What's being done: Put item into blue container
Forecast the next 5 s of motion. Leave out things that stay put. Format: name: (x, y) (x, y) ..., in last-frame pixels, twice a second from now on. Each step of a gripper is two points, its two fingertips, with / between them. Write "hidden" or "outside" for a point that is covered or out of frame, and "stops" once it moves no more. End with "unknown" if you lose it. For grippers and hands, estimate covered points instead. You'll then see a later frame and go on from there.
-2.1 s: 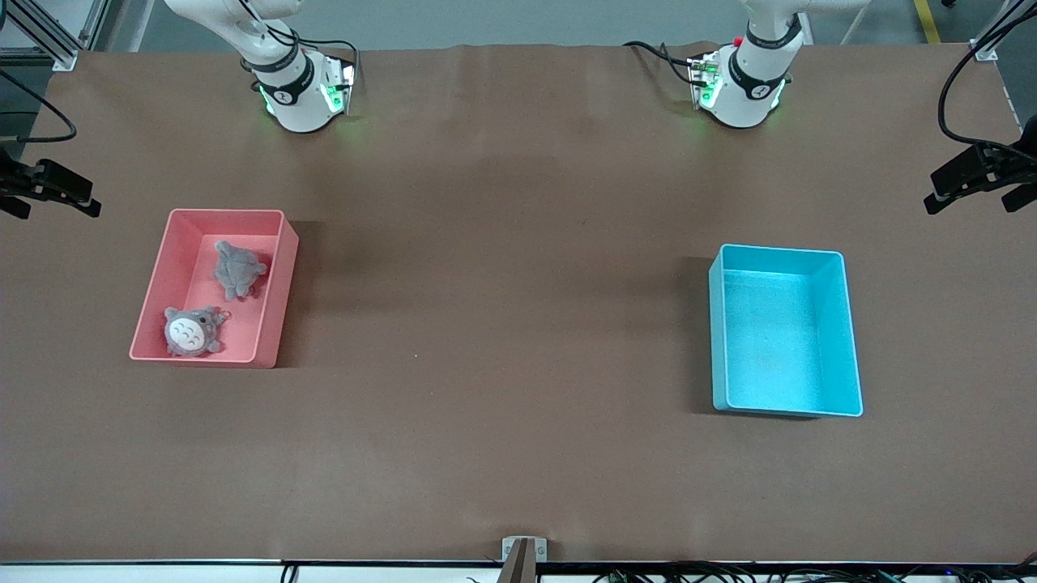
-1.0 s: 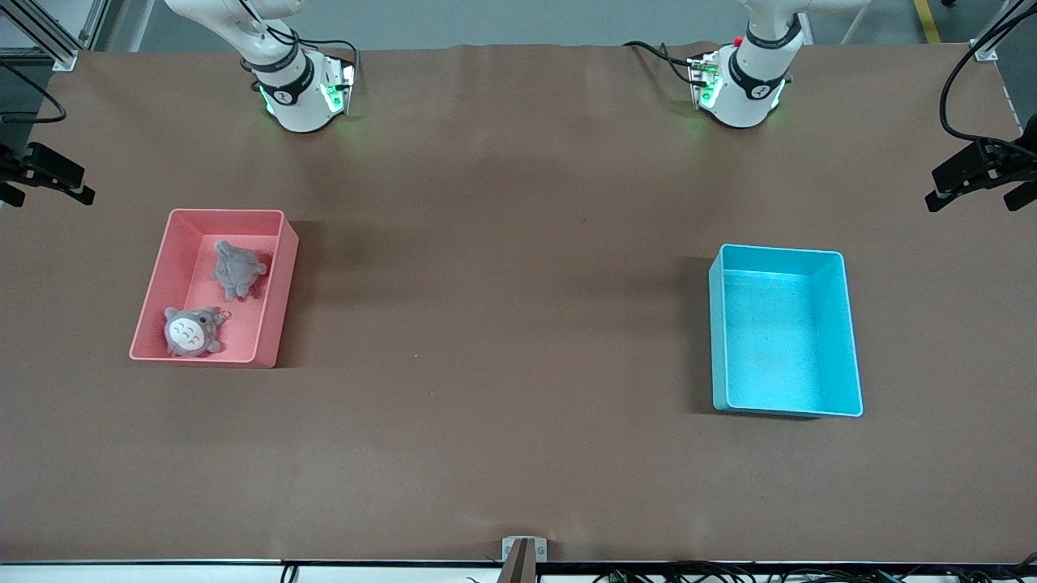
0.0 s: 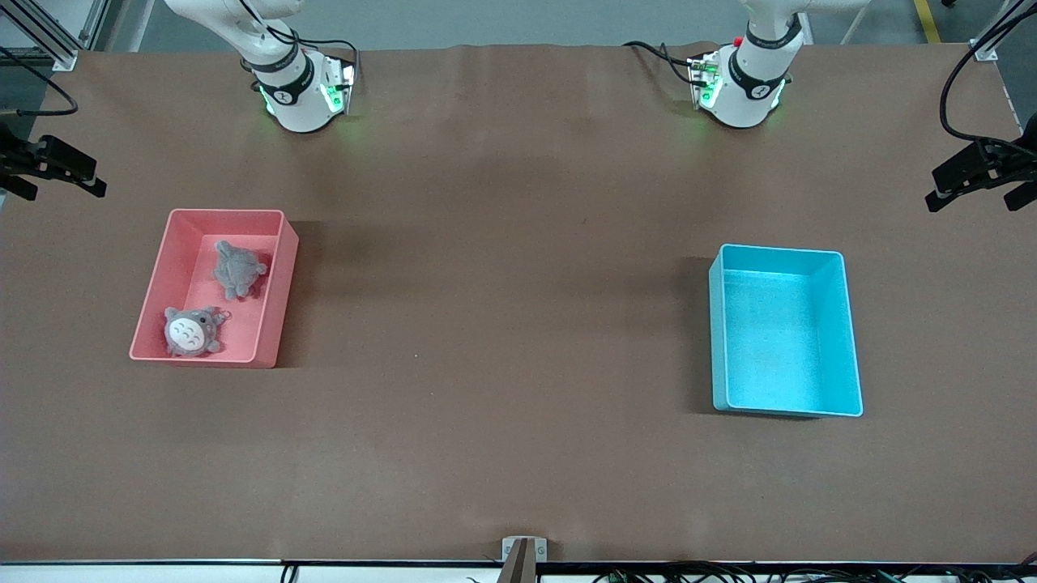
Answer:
robot's right gripper: (38, 194)/(102, 191) (38, 194)/(102, 191) (39, 195)/(103, 192) (35, 196)/(100, 194) (34, 196)/(99, 194) (34, 196)/(99, 194) (33, 196)/(99, 194) (33, 196)/(99, 194) (29, 197)/(95, 195) (52, 255)/(110, 257) (130, 274)/(176, 276)

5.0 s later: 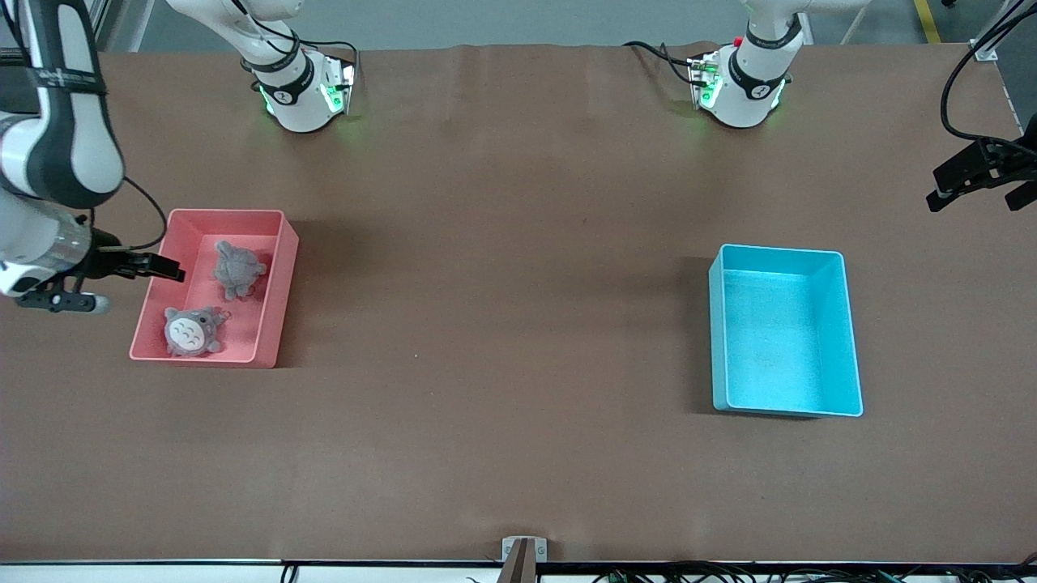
plain gray plush toy: (238, 269) (238, 269) (238, 269) (260, 266) (283, 263) (343, 264) (477, 277) (506, 298) (511, 309) stops
robot's left gripper: (933, 206)/(1006, 204) (933, 206)/(1006, 204) (933, 206)/(1006, 204) (933, 206)/(1006, 204) (933, 206)/(1006, 204) (934, 206)/(1008, 204) (936, 207)/(1009, 205) (921, 211)/(991, 208) (825, 233)/(887, 238) (706, 280)/(760, 278) (578, 309)/(625, 299)
robot's right gripper: (134, 274)/(180, 277) (185, 271)/(225, 275) (220, 269)/(256, 274) (233, 271)/(248, 274) (214, 259)/(226, 264) (344, 265)/(353, 271) (479, 277)/(486, 285) (503, 295)/(511, 304) (478, 301)/(506, 332) (347, 309)/(388, 335) (198, 305)/(247, 315)

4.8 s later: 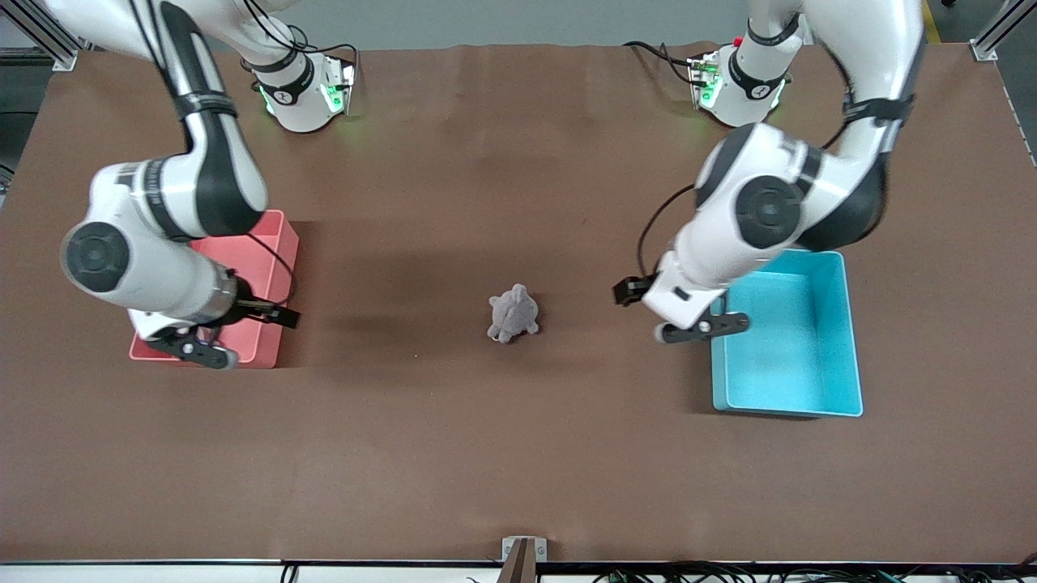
plain gray plush toy: (514, 316) (514, 316) (514, 316) (515, 318) (517, 326) (520, 333) (562, 331) (656, 311) (746, 303) (766, 308) (773, 309)
gray and white plush toy: hidden (193, 332) (192, 332) (190, 330) (188, 326) (186, 321) (229, 315) (351, 313) (463, 319) (493, 333) (501, 338)
robot's left gripper: (626, 301)/(677, 294) (530, 316)/(574, 304) (497, 315)/(538, 304) (496, 314)/(537, 303) (497, 314)/(532, 305) (507, 320)/(519, 317) (553, 330)/(561, 327) (660, 299)/(669, 296) (776, 299)/(786, 298) (792, 311)/(801, 312) (776, 303)/(785, 303)
robot's right gripper: (247, 307)/(294, 321) (163, 316)/(213, 321) (154, 319)/(201, 321) (159, 321)/(204, 325) (170, 324)/(198, 326) (177, 319)/(192, 321) (201, 306)/(217, 310) (350, 306)/(363, 315) (481, 307)/(489, 316) (512, 313)/(523, 327) (463, 316)/(491, 351)

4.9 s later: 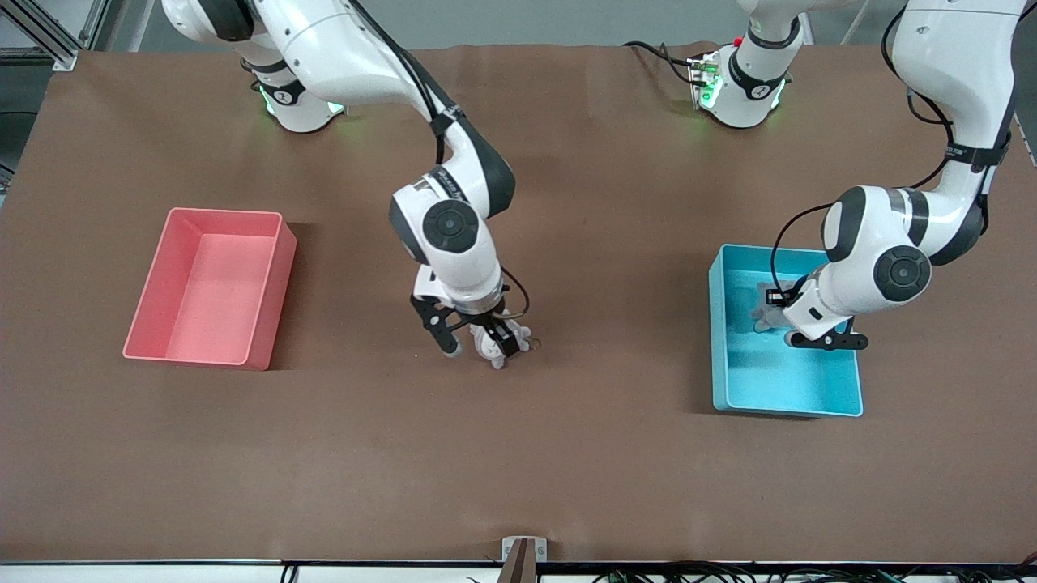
gray and white plush toy: (501, 338) (501, 338) (501, 338) (501, 338) (501, 338) (501, 338) (501, 338) (501, 338) (503, 336) (504, 339) (555, 331)
robot's left gripper: (780, 304)/(789, 304) (767, 304)/(785, 304) (769, 297)/(818, 301) (703, 287)/(755, 290) (590, 283)/(638, 272) (510, 314)/(546, 288) (492, 338)/(519, 308) (490, 349)/(516, 319) (486, 343)/(512, 315) (492, 349)/(508, 330) (517, 353)/(524, 344)
robot's right gripper: (483, 315)/(507, 349) (342, 327)/(387, 351) (175, 335)/(230, 341) (84, 310)/(141, 314) (67, 306)/(125, 311) (64, 304)/(123, 308) (51, 278)/(110, 282) (31, 248)/(93, 252) (12, 223)/(77, 227) (15, 208)/(81, 210) (15, 209)/(83, 211)

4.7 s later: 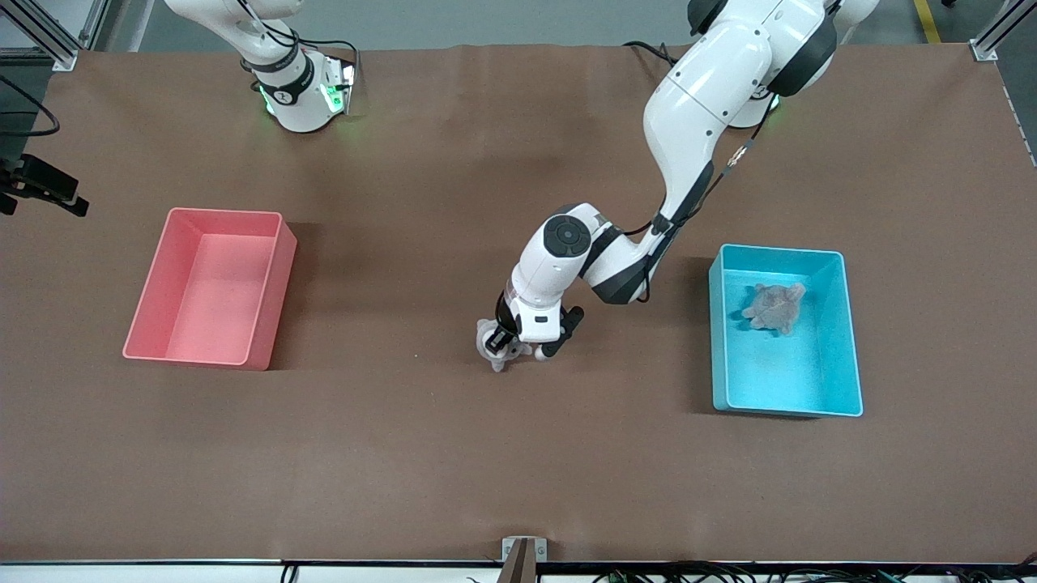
gray and white plush toy: (504, 342) (601, 321) (689, 309) (751, 327) (812, 345) (806, 354) stops
robot's left gripper: (492, 352)/(503, 339) (567, 336)/(577, 329) (689, 306)/(702, 301) (793, 326)/(807, 325) (803, 350)/(816, 350) (791, 359)/(805, 359) (787, 356)/(830, 356) (820, 336)/(873, 333) (870, 294)/(927, 294) (892, 249)/(956, 247) (908, 237)/(977, 236)
robot's right gripper: (16, 209)/(83, 210) (12, 209)/(80, 211) (12, 210)/(80, 212) (13, 210)/(81, 212) (18, 210)/(85, 212) (24, 210)/(90, 211) (25, 209)/(92, 210) (27, 208)/(93, 209) (43, 207)/(108, 206) stops

